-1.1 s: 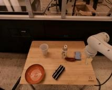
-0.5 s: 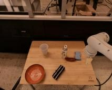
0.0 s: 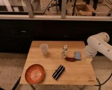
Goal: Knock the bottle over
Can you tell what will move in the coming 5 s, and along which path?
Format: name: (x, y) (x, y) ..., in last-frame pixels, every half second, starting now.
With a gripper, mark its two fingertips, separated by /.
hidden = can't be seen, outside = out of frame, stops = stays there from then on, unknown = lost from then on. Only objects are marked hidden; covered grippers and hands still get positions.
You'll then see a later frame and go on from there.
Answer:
robot's right gripper: (87, 65)/(83, 53) (87, 65)/(83, 53) (80, 64)/(76, 52) (77, 64)/(73, 52) (75, 61)/(72, 53) (75, 62)/(71, 52) (73, 58)/(72, 55) (72, 55)/(72, 54) (71, 54)/(71, 54) (70, 54)/(70, 53) (69, 53)/(69, 53)

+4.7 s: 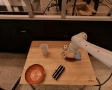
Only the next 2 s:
small white labeled bottle: (64, 52) (64, 52) (63, 52) (63, 51) (62, 50)
robot's right gripper: (70, 53)/(69, 53) (69, 53)/(68, 53) (67, 53)/(67, 52) (65, 52)/(64, 52) (62, 53)/(62, 52)

